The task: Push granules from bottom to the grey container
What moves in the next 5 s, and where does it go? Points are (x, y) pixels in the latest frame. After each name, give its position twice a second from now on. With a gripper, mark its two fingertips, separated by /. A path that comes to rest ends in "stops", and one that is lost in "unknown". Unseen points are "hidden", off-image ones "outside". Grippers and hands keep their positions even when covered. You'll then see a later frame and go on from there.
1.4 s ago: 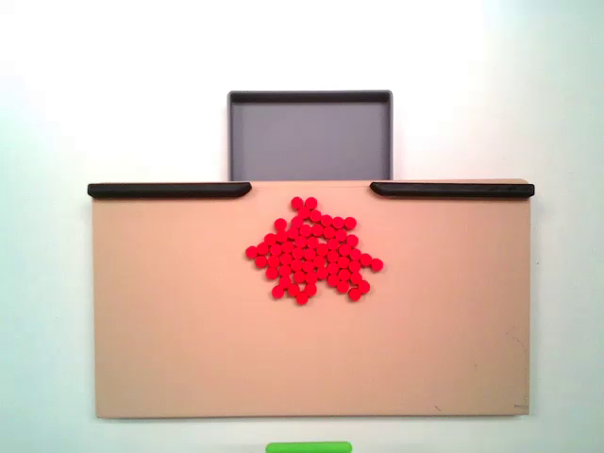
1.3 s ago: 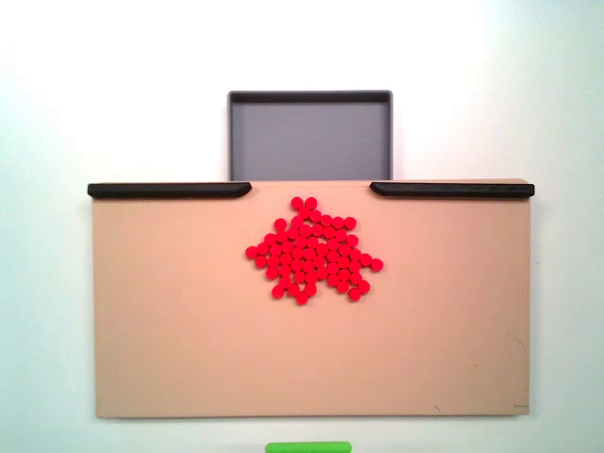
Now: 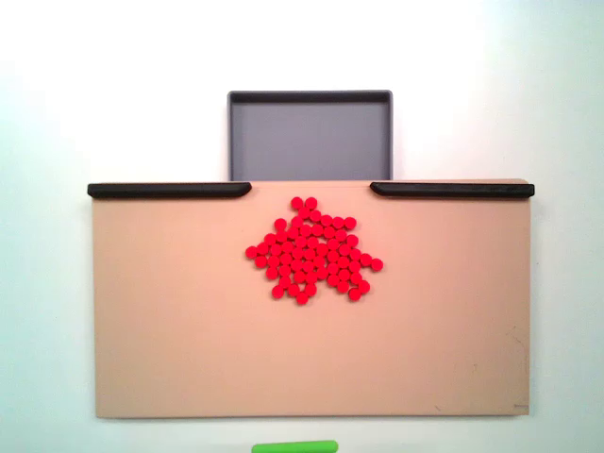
green T-shaped pusher: (295, 447) (295, 447) (295, 447) (298, 445) (311, 431) (311, 398) (306, 370) (305, 349) (304, 323) (306, 331) (311, 381)
pile of red granules: (312, 254) (312, 254) (312, 254) (312, 254) (312, 254) (312, 254) (312, 254) (312, 252) (312, 242) stops
red granule: (311, 204) (311, 204) (311, 204) (311, 204) (311, 204) (311, 204) (311, 204) (311, 204) (311, 191) (287, 134) (273, 107)
black robot gripper: outside outside outside outside outside (293, 433)/(328, 435) (288, 402)/(324, 404) (287, 381)/(322, 382) (287, 354)/(322, 356) (288, 363)/(325, 365) outside

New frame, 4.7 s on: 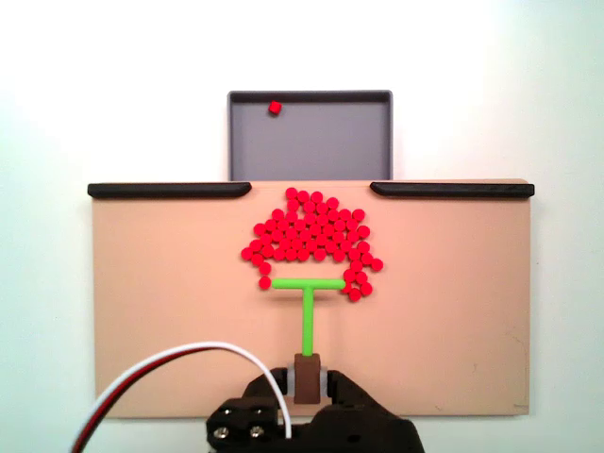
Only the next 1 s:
green T-shaped pusher: (308, 338) (312, 410) (324, 432)

